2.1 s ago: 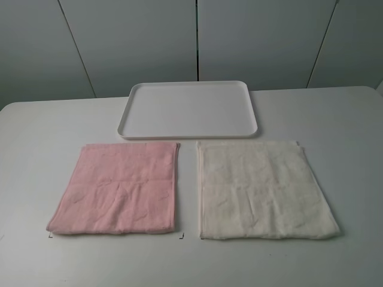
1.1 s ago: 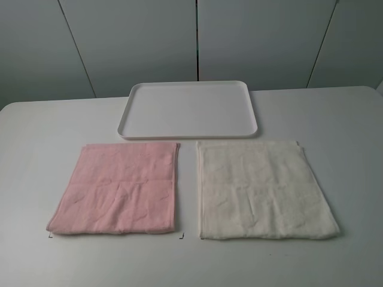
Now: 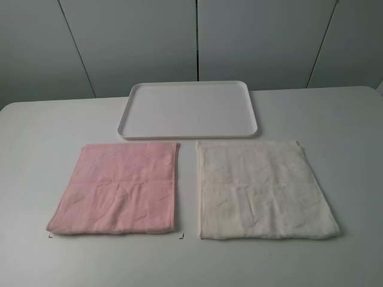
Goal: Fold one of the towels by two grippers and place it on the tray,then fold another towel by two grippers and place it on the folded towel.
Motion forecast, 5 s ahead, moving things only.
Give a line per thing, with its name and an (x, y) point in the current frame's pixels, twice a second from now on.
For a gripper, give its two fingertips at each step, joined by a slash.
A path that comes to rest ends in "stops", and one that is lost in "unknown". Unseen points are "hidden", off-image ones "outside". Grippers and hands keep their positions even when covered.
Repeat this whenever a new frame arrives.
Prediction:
left gripper: outside outside outside outside (85, 168)/(67, 130) (159, 214)/(154, 166) (195, 242)/(190, 194) (214, 256)/(208, 207) (219, 262)/(213, 214) (219, 264)/(214, 217) (220, 264)/(215, 218)
right gripper: outside outside outside outside (381, 129)/(364, 177) (374, 140)/(359, 190) (369, 144)/(357, 197) (360, 153)/(352, 204) (343, 167)/(343, 217) (327, 181)/(335, 231) (324, 194)/(336, 247)

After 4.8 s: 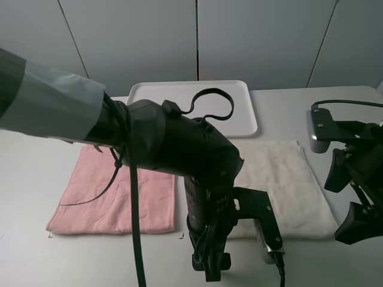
cream towel: (261, 189) (261, 189) (261, 189) (261, 189) (262, 190) (263, 193) (264, 196) stops
left gripper: (220, 265)/(214, 218) (221, 264)/(216, 218) (221, 263)/(217, 218) (221, 263)/(217, 218) (221, 263)/(216, 218) (220, 264)/(215, 218) (221, 262)/(216, 219) (215, 252)/(213, 224) (214, 241)/(213, 231) (214, 232)/(213, 228) (214, 230)/(213, 226)
right gripper: (324, 188)/(335, 239) (322, 203)/(338, 259) (321, 213)/(341, 271) (321, 219)/(344, 275) (323, 222)/(338, 265) (327, 228)/(332, 248) (328, 232)/(330, 240) (328, 232)/(330, 240) (328, 232)/(330, 240) (328, 232)/(330, 240) (325, 230)/(327, 238)

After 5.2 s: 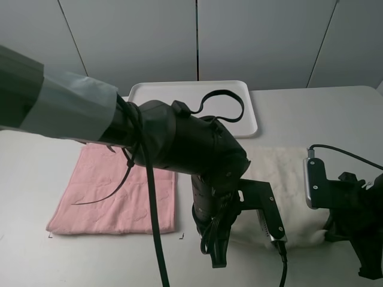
cream towel: (265, 197) (269, 194) (272, 181) (274, 168) (271, 166) (268, 163) stops
left gripper: (214, 230)/(213, 226) (215, 220)/(214, 216) (226, 190)/(224, 186) (213, 168)/(211, 165) (213, 163)/(209, 159) (215, 160)/(203, 152) (220, 159)/(189, 143) (216, 159)/(183, 147) (216, 166)/(184, 154) (214, 171)/(181, 159) (214, 172)/(182, 160)
right gripper: (324, 229)/(325, 237) (325, 221)/(324, 230) (320, 182)/(323, 188) (316, 154)/(319, 161) (305, 151)/(308, 158) (303, 147)/(313, 150) (306, 156)/(342, 146) (297, 150)/(341, 145) (299, 156)/(343, 150) (298, 158)/(341, 151) (295, 159)/(336, 153)

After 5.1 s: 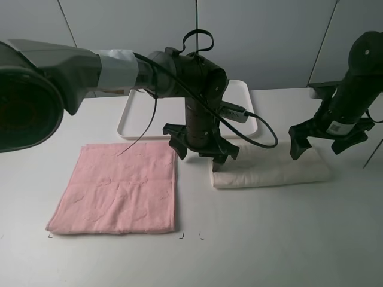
cream towel: (267, 164) (267, 164) (267, 164) (267, 164) (267, 164) (267, 164) (263, 163) (252, 160) (240, 159) (233, 159) (228, 157)
left gripper: (214, 172)/(182, 160) (214, 172)/(182, 159) (214, 172)/(182, 159) (214, 172)/(182, 159) (214, 172)/(182, 159) (214, 172)/(182, 159) (214, 172)/(182, 159) (213, 171)/(181, 159) (209, 170)/(178, 159) (206, 166)/(176, 155) (209, 139)/(179, 130)
right gripper: (294, 160)/(336, 154) (298, 162)/(336, 158) (301, 165)/(337, 163) (304, 166)/(331, 166) (305, 167)/(320, 164) (306, 167)/(312, 162) (297, 157)/(304, 153) (271, 145)/(277, 143) (244, 145)/(251, 145) (234, 147)/(240, 148) (230, 142)/(236, 145)

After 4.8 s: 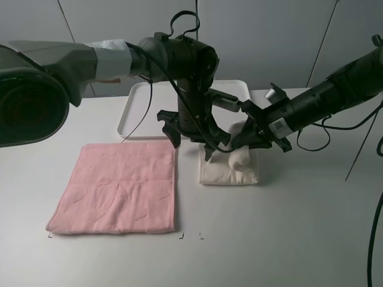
cream towel: (230, 158) (224, 156) (223, 158) (223, 157) (223, 157) (220, 158) (218, 157) (215, 150) (196, 101) (175, 53) (176, 78)
left gripper: (206, 161)/(177, 148) (214, 109)/(182, 105) (213, 110)/(182, 105) (214, 110)/(183, 105) (214, 110)/(184, 105) (217, 110)/(187, 105) (210, 115)/(180, 109) (168, 131)/(136, 119) (156, 141)/(125, 127) stops
right gripper: (232, 146)/(238, 147) (226, 136)/(233, 141) (212, 128)/(224, 142) (231, 135)/(246, 148) (237, 143)/(254, 156) (233, 154)/(242, 159) (231, 154)/(237, 157) (228, 145)/(234, 147) (204, 89)/(210, 91) (185, 44)/(191, 47) (185, 67)/(191, 71)

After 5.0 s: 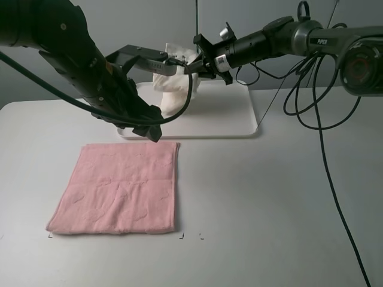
cream towel: (177, 81) (188, 98) (191, 101) stops
left gripper: (156, 142)/(124, 128) (155, 143)/(124, 129) (115, 147)/(96, 127) (65, 152)/(60, 124) (26, 163)/(33, 128) (27, 188)/(35, 153) (42, 196)/(52, 161) (41, 217)/(58, 179) (37, 235)/(59, 195) (40, 236)/(62, 199) (44, 234)/(65, 199)
right gripper: (185, 69)/(191, 74) (186, 82)/(207, 95) (180, 96)/(202, 99) (172, 111)/(192, 99) (164, 122)/(182, 100) (164, 132)/(180, 109) (185, 168)/(196, 141) (176, 197)/(184, 168) (170, 221)/(176, 191) (165, 230)/(171, 201) (160, 233)/(167, 206)

